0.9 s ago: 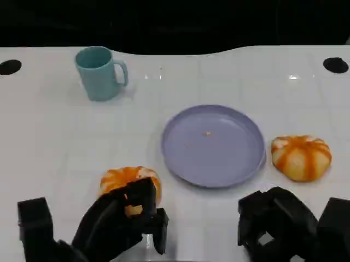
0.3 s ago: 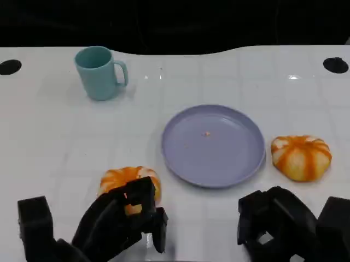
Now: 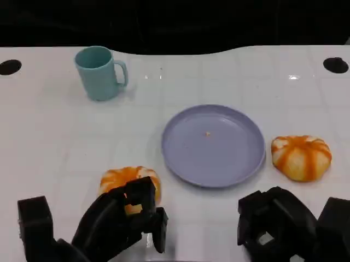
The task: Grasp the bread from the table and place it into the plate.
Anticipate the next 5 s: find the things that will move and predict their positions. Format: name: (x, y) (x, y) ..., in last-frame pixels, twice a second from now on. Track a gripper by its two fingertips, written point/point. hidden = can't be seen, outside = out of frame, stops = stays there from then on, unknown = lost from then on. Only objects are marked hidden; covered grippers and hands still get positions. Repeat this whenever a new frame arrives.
orange-striped bread roll: (130, 193) (130, 193) (130, 193) (130, 193) (130, 193) (130, 193) (130, 193) (132, 189) (130, 186) (130, 172) (149, 157)
left gripper: (165, 219)/(161, 252) (157, 210)/(158, 237) (153, 206)/(163, 181) (143, 221)/(156, 152) (131, 227)/(148, 150) (127, 226)/(148, 158) (130, 222)/(149, 171) (138, 213)/(151, 172) (139, 208)/(148, 175) (139, 193)/(148, 161) (157, 178)/(167, 146)

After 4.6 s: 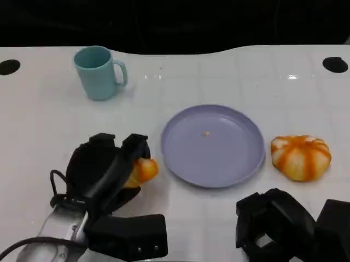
orange-striped bread roll: (130, 169) (154, 155) (178, 141) (202, 127) (211, 141) (220, 154) (220, 158) (218, 158) stops
left gripper: (139, 189)/(148, 158) (161, 176)/(171, 143) (183, 162)/(195, 129) (205, 149)/(219, 114) (206, 156)/(222, 114) (208, 162)/(226, 113) (201, 172)/(219, 121) (192, 183)/(209, 131) (182, 194)/(199, 141) (178, 202)/(186, 168) (173, 208)/(172, 195)

